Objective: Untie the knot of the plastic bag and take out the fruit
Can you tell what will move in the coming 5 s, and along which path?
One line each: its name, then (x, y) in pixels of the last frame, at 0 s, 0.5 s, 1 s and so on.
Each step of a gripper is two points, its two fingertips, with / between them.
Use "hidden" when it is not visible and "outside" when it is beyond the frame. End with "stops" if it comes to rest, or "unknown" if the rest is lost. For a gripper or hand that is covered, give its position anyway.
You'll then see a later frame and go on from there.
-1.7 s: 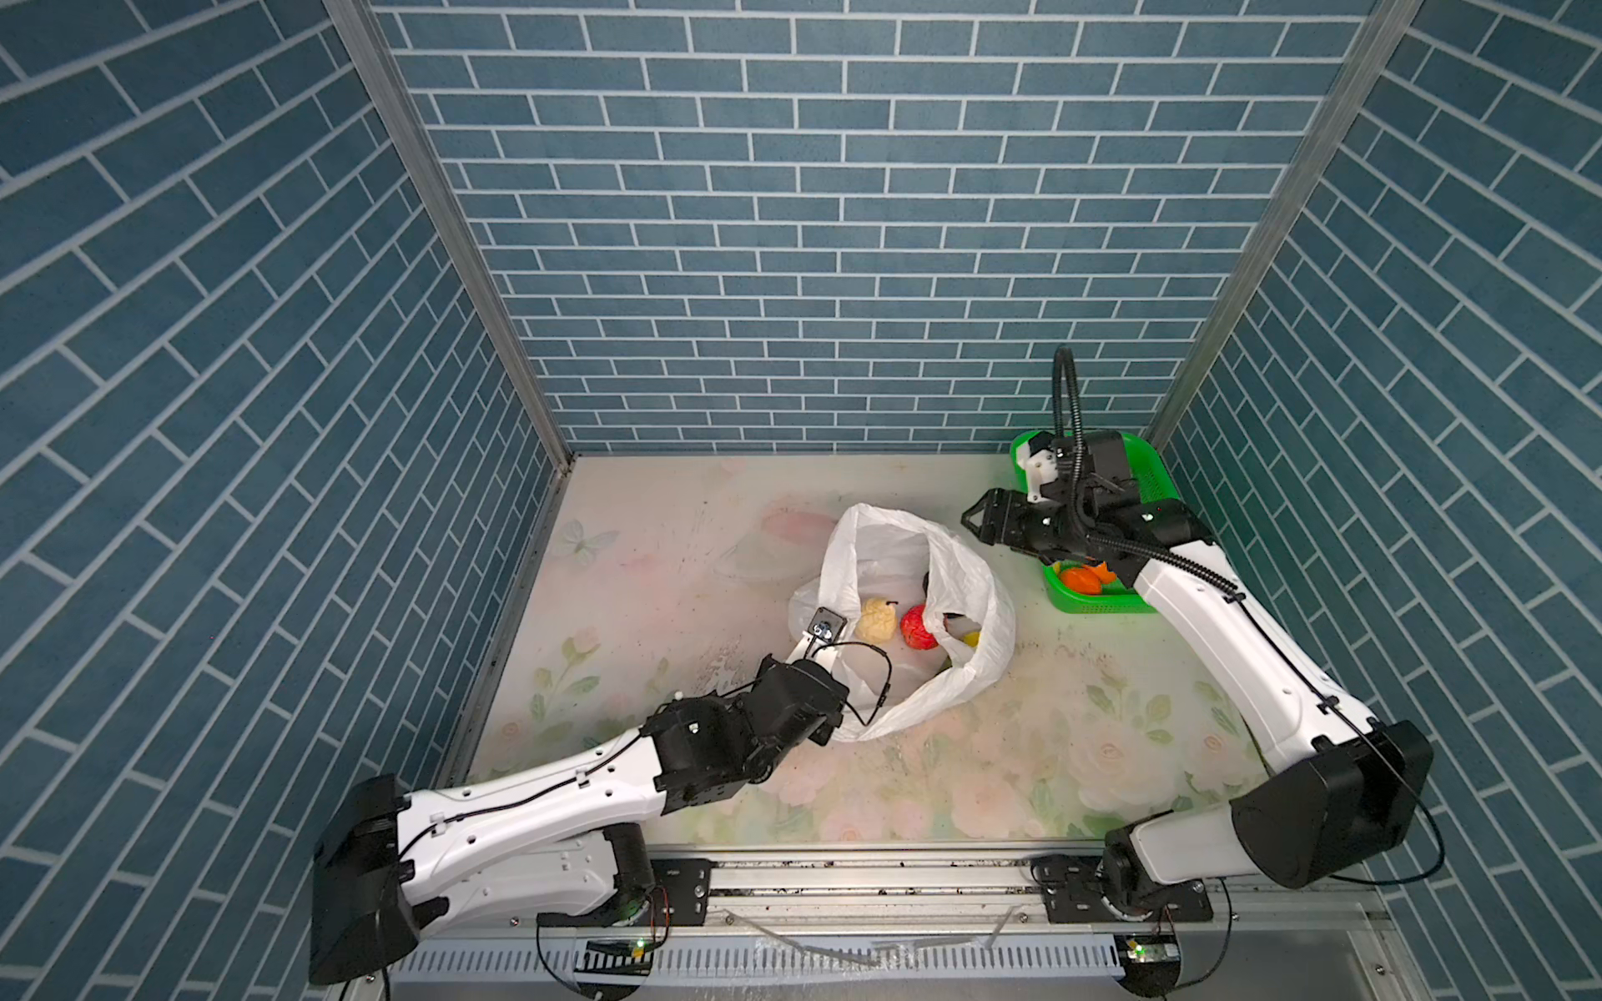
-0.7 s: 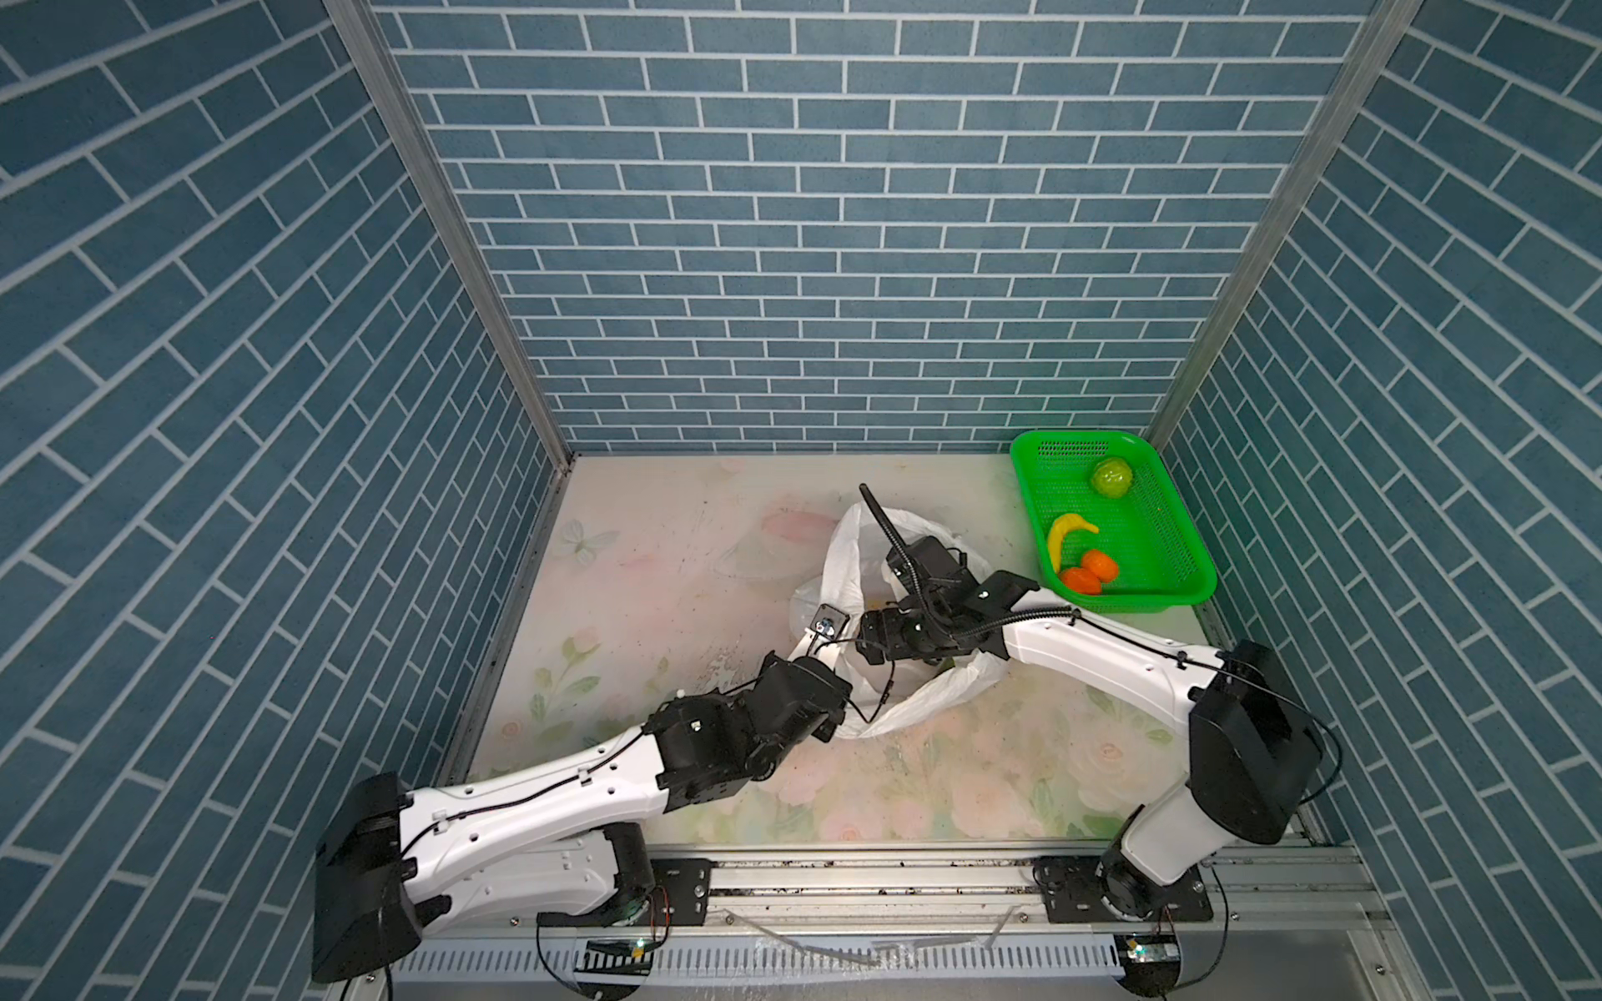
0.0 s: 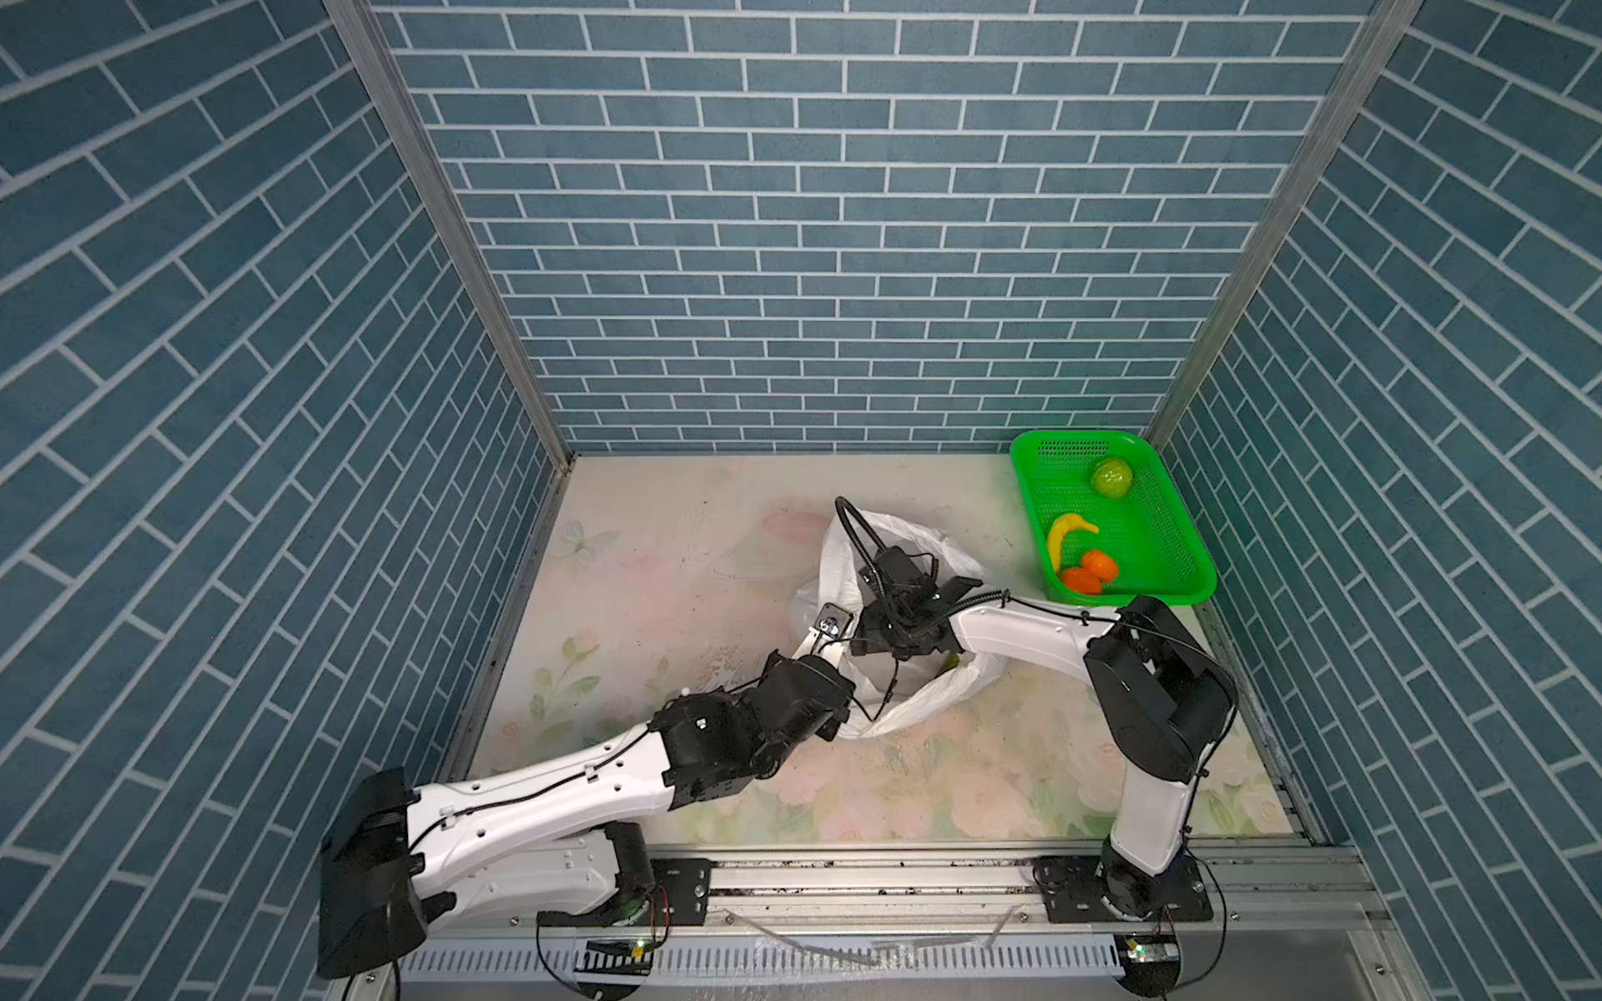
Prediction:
beige round fruit: hidden hidden hidden hidden (979, 552) (1076, 527) (1109, 533) stops
robot's left gripper: (834, 658)/(836, 658) (834, 654)/(835, 655) (835, 652)/(837, 653) (838, 651)/(839, 652) (842, 652)/(843, 652) (847, 649)/(848, 650) (851, 648)/(852, 648) (849, 646)/(851, 647) (854, 645)/(855, 646) (868, 647)/(870, 648) (874, 648)/(875, 649)
robot's right gripper: (852, 634)/(901, 630) (858, 622)/(888, 619) (850, 630)/(879, 625) (876, 628)/(907, 622) (973, 540)/(1005, 545) (1075, 518)/(1104, 533) (1101, 513)/(1129, 529) (1096, 514)/(1135, 536) (1065, 502)/(1107, 521) (955, 556)/(998, 566) (897, 637)/(939, 638)

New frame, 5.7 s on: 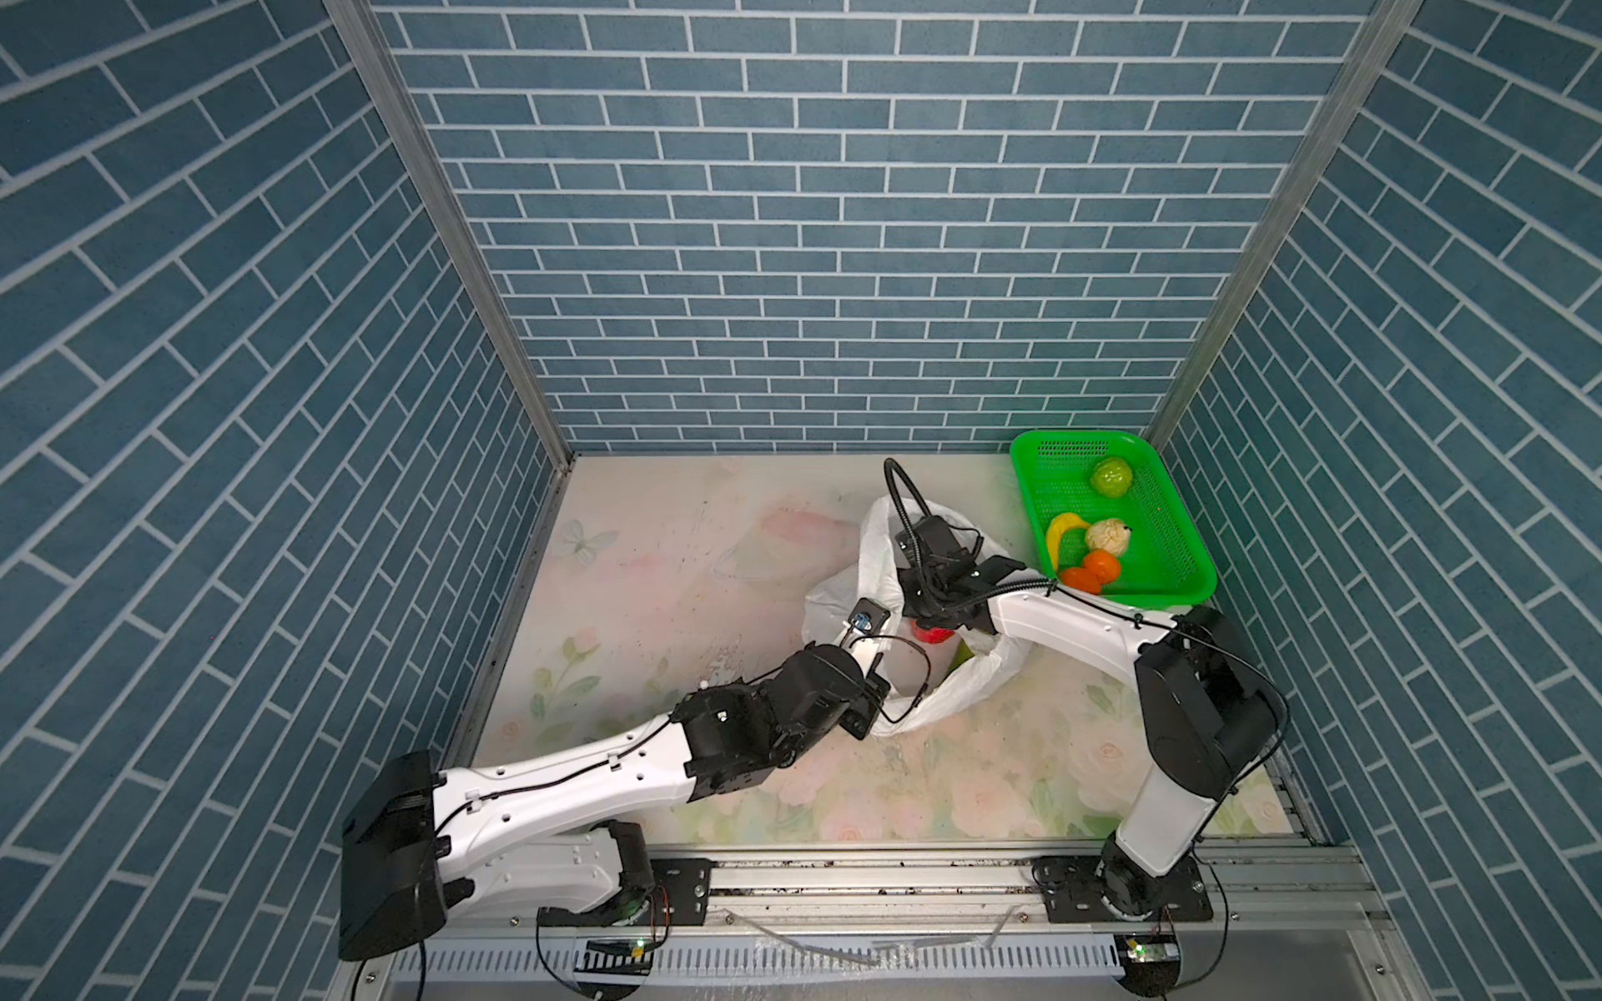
red apple: (934, 623) (939, 621) (936, 623) (934, 627) (926, 634) (921, 634) (953, 609) (1054, 544) (1131, 543) (1148, 571) hidden
robot's right gripper: (882, 592)/(923, 599) (921, 587)/(965, 595) (915, 608)/(961, 614) (913, 617)/(953, 620) (902, 626)/(940, 628) (893, 627)/(931, 629) (918, 592)/(958, 595) (1041, 521)/(1078, 539) (1130, 515)/(1166, 537) (1136, 530)/(1179, 556) (1127, 525)/(1171, 550)

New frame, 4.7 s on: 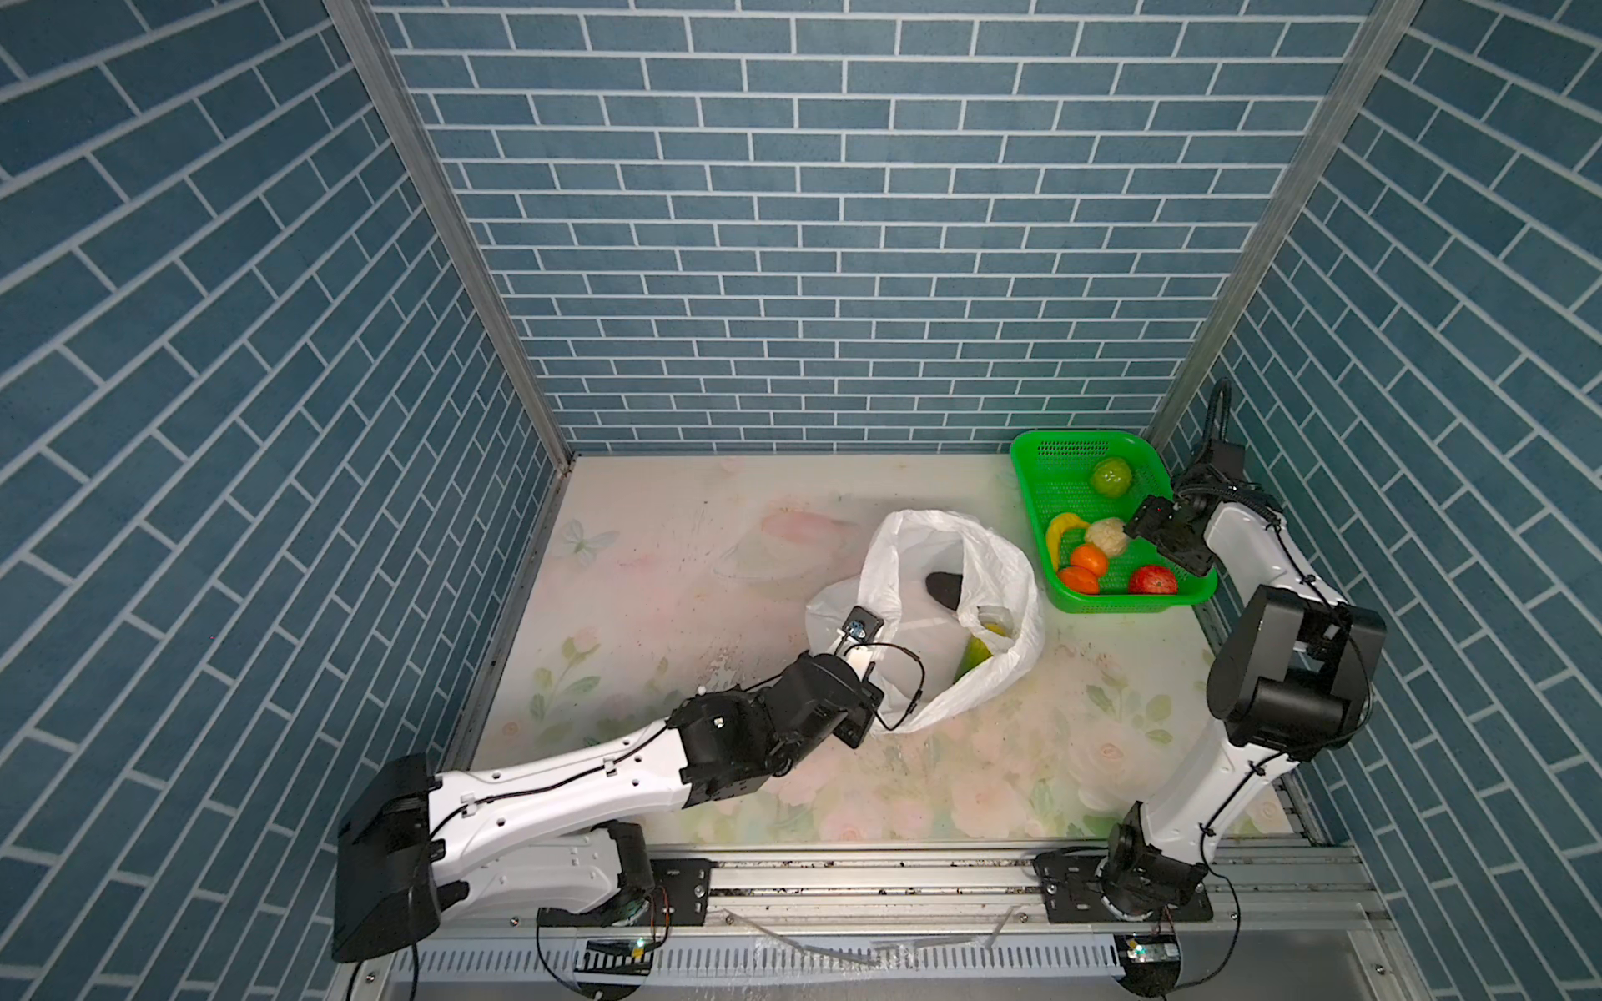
white plastic bag: (926, 621) (929, 624) (932, 628) (930, 636) (919, 658) (916, 661) (916, 668) (949, 663) stops
green-yellow mango: (981, 646) (981, 648) (981, 651) (979, 662) (969, 693) (969, 698) (979, 701) (1009, 678) hidden hidden hidden
robot's left gripper: (872, 666)/(873, 667) (875, 672)/(876, 672) (879, 679)/(880, 680) (882, 701)/(883, 702) (871, 730)/(871, 731) (882, 730)/(883, 731) (896, 736)/(897, 737) (906, 751)/(908, 752) stops
robot's right gripper: (1135, 530)/(1179, 556) (1100, 519)/(1145, 543) (1021, 553)/(1068, 571) (966, 591)/(1015, 600) (932, 648)/(981, 651) (899, 667)/(945, 673) (896, 661)/(941, 668) (980, 629)/(1026, 645) (956, 607)/(999, 632) (957, 611)/(990, 635) (944, 607)/(969, 626)

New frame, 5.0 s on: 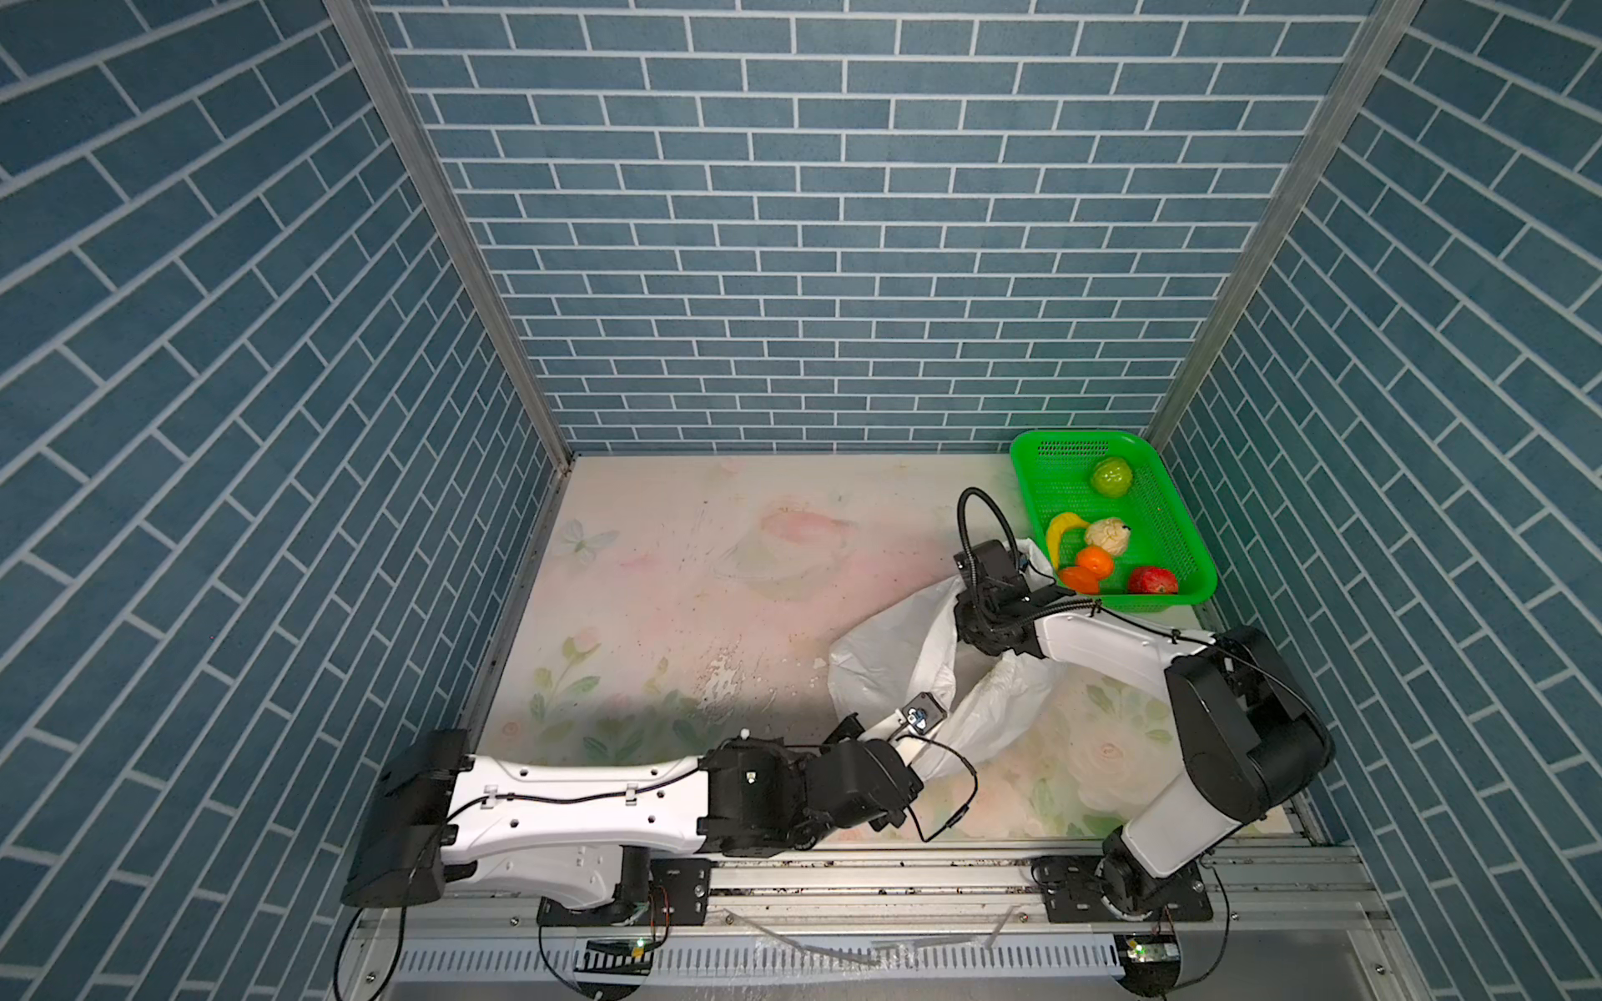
dark avocado: hidden hidden (958, 638) (978, 618) (1033, 562) (1098, 517) (1096, 500) (1084, 491) (1071, 482) stops
robot's left gripper: (914, 741)/(914, 742) (905, 726)/(906, 727) (899, 720)/(900, 721) (893, 718)/(894, 719) (883, 718)/(884, 719) (867, 715)/(868, 716) (860, 713)/(861, 714) (861, 711)/(862, 712) (862, 712)/(863, 713) stops
robot's right gripper: (944, 607)/(969, 626) (919, 617)/(946, 633) (934, 628)/(962, 642) (950, 594)/(979, 608) (1021, 532)/(1048, 553) (1104, 489)/(1125, 515) (1093, 491)/(1111, 514) (1086, 466)/(1109, 494) (1089, 463)/(1114, 492) (1093, 487)/(1122, 518) (1000, 559)/(1034, 580)

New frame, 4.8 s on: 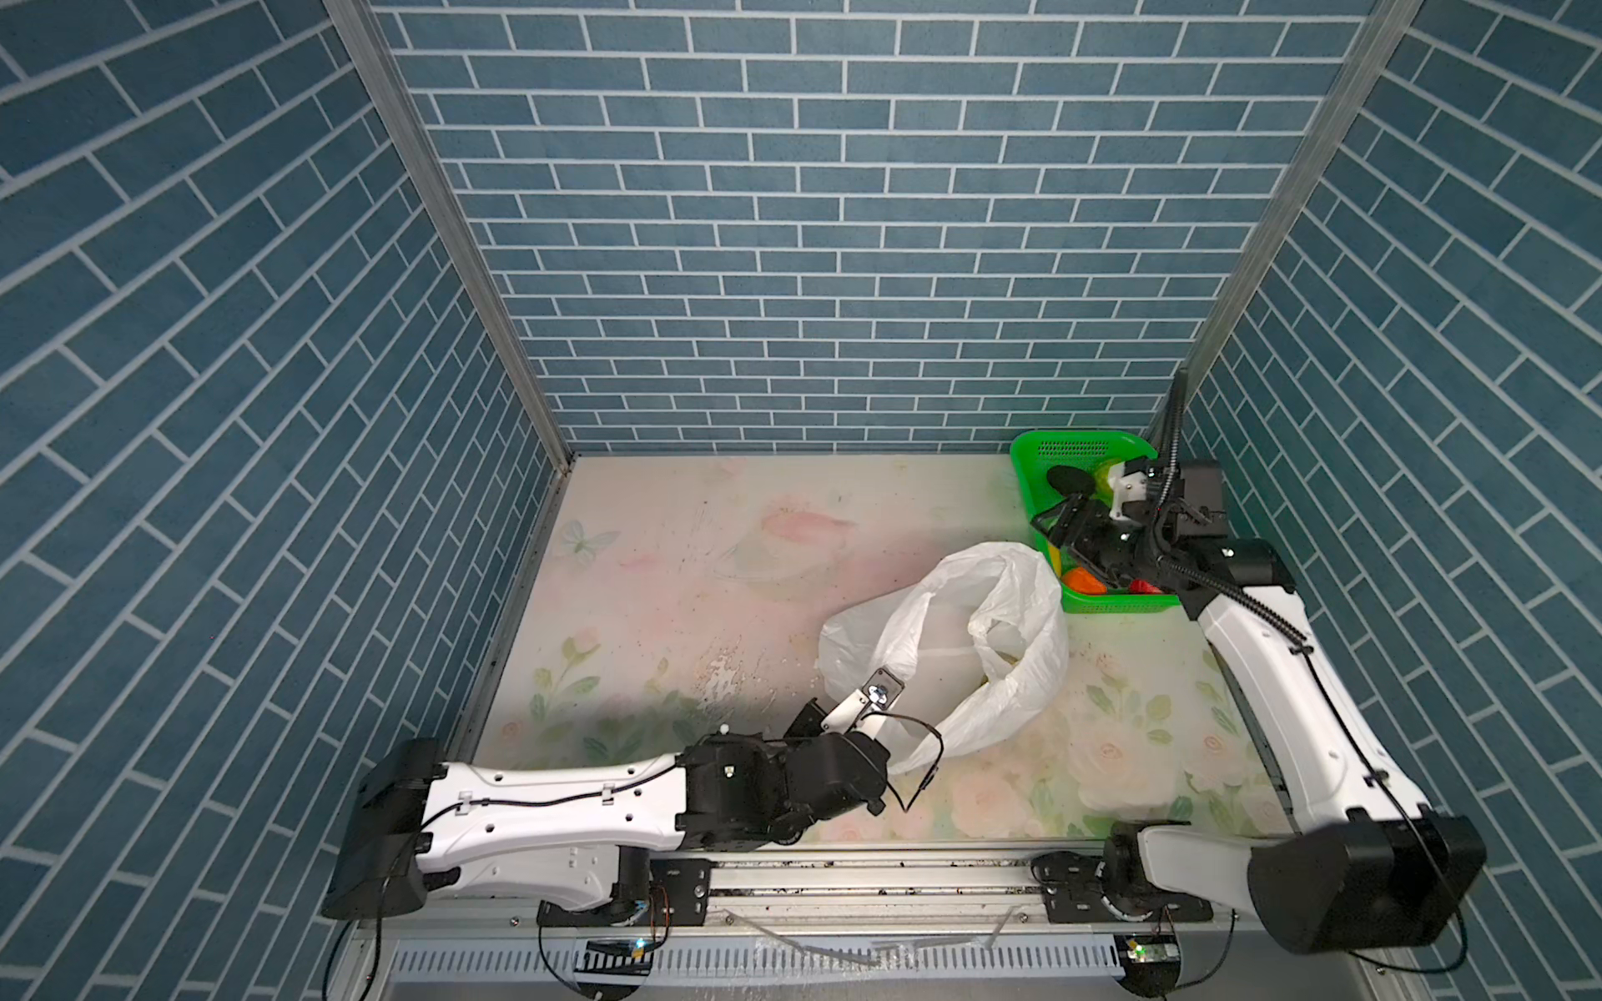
white plastic bag: (949, 653) (949, 653) (951, 656) (991, 684) (990, 686) (989, 682) (985, 678) (991, 681) (1017, 699) stops
green-yellow mango: hidden (999, 676) (991, 696) (1008, 714) (1005, 716) (1008, 716) (1012, 717) (1021, 720) stops
robot's left gripper: (870, 709)/(871, 710) (879, 704)/(881, 705) (882, 700)/(884, 701) (889, 712)/(890, 713) (897, 721)/(898, 722) (902, 719)/(903, 720) (902, 717)/(902, 718) (901, 715)/(903, 716) (928, 734)/(928, 735) stops
robot's right gripper: (1035, 520)/(1068, 547) (953, 609)/(990, 622) (944, 681)/(981, 684) (1026, 764)/(1065, 776) (985, 702)/(1030, 716) (978, 691)/(1027, 702) (958, 691)/(1003, 704) (969, 696)/(1018, 711) (1050, 754)/(1099, 786) (1022, 716)/(1070, 747) (1000, 703)/(1046, 735)

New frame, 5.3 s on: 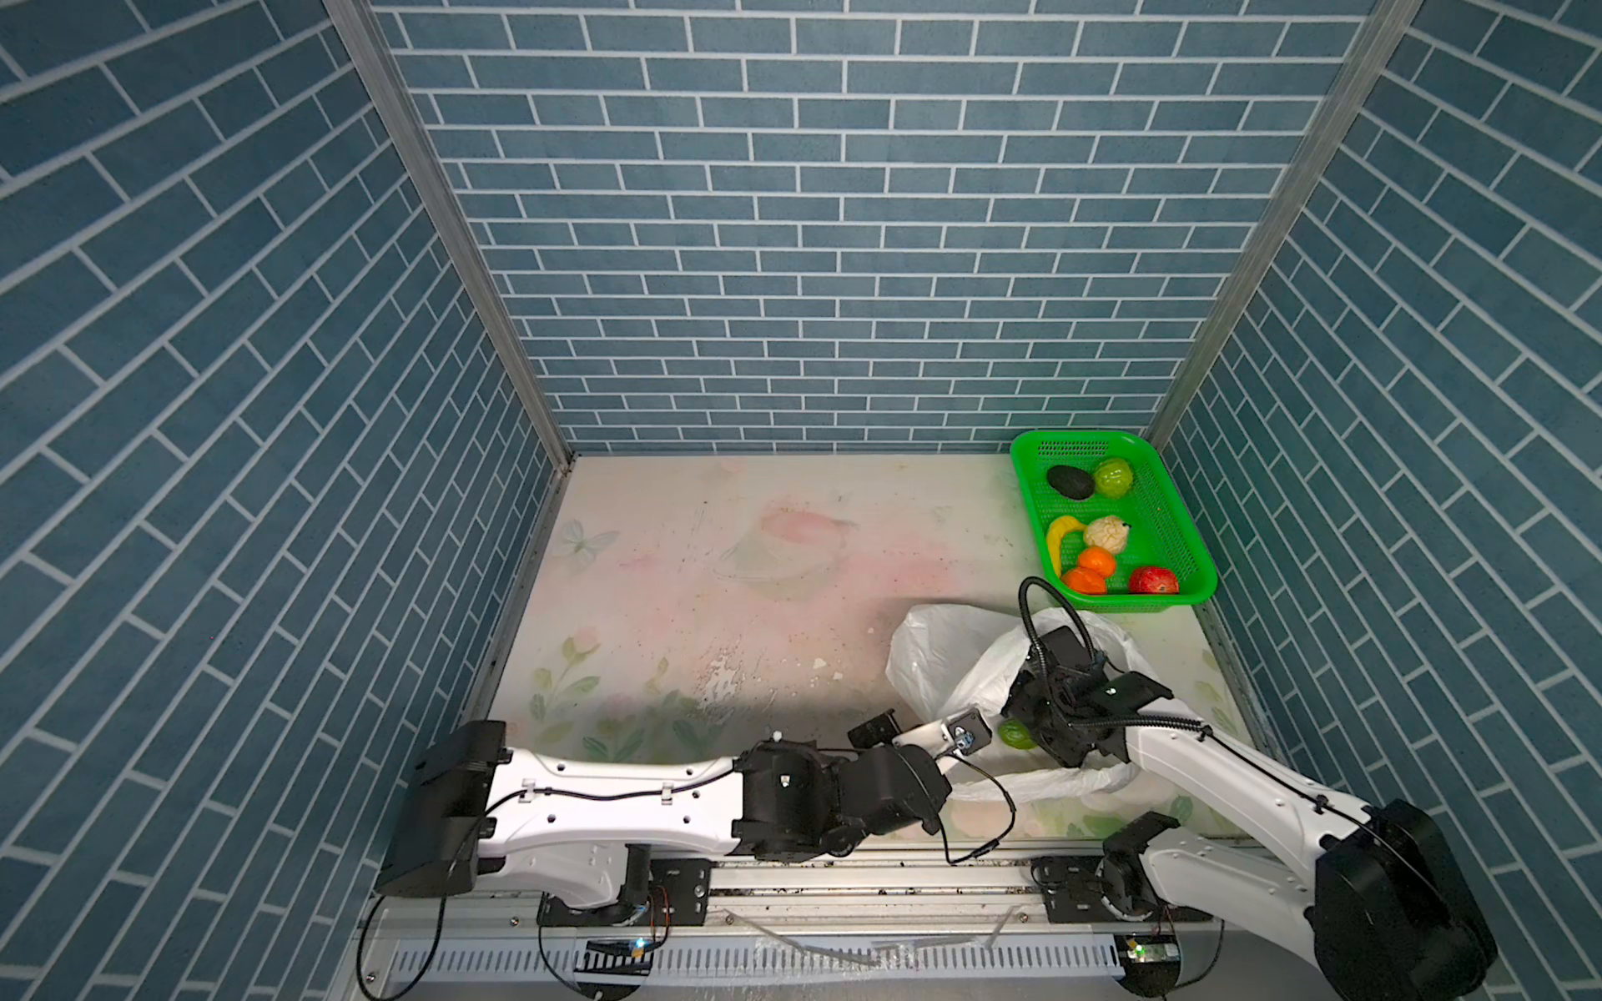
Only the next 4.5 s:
white plastic bag: (1021, 698) (1018, 692) (1015, 687) (1010, 682) (997, 669) (974, 654) (947, 646) (924, 643) (908, 639) (904, 636)
green-yellow mango: (1021, 723) (1017, 714) (1009, 700) (994, 686) (989, 677) (985, 666) (1005, 615) (1059, 549) (1084, 506) (1069, 494)
robot's left gripper: (939, 727)/(940, 729) (938, 725)/(939, 727) (933, 720)/(933, 721) (922, 715)/(923, 717) (899, 701)/(900, 702) (876, 682)/(877, 683) (845, 678)/(847, 679) (817, 677)/(819, 678) stops
robot's right gripper: (1005, 705)/(1048, 742) (1018, 694)/(1035, 712) (1003, 680)/(1021, 698) (980, 657)/(998, 672) (980, 658)/(1001, 671) (965, 672)/(986, 684) (991, 599)/(1010, 614) (1050, 529)/(1064, 547) (1078, 488)/(1092, 504) (1078, 475)/(1102, 500)

